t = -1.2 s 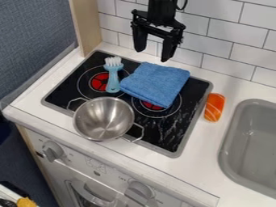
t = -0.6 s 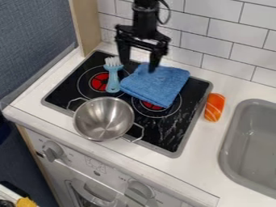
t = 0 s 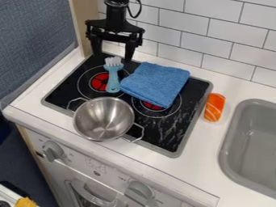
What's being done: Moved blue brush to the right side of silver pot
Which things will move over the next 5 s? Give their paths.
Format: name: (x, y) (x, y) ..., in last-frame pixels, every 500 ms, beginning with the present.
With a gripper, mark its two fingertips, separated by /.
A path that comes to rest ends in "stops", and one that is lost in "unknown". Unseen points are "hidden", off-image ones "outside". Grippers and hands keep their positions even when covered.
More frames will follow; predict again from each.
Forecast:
light blue brush with white bristles: (113, 74) (113, 74) (113, 74) (113, 74) (113, 75) (112, 72) (106, 59) (100, 57) (110, 68) (142, 91) (166, 116)
black robot gripper: (97, 58)/(128, 62) (96, 62)/(126, 65) (100, 66)/(129, 69) (100, 69)/(127, 71) (101, 72)/(126, 72) (100, 72)/(124, 72) (93, 60)/(119, 61) (86, 59)/(113, 59) (95, 69)/(123, 68) (126, 89)/(158, 90) (149, 111)/(183, 114)

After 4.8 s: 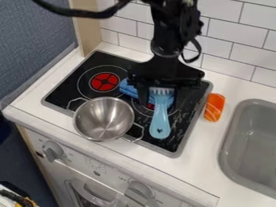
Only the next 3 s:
light blue brush with white bristles: (161, 111) (173, 124) (177, 136) stops
black robot gripper: (144, 106)/(178, 108) (157, 119)/(190, 123) (161, 130)/(193, 136) (160, 132)/(192, 140) (152, 120)/(187, 127) (138, 96)/(173, 104) (116, 78)/(148, 88)

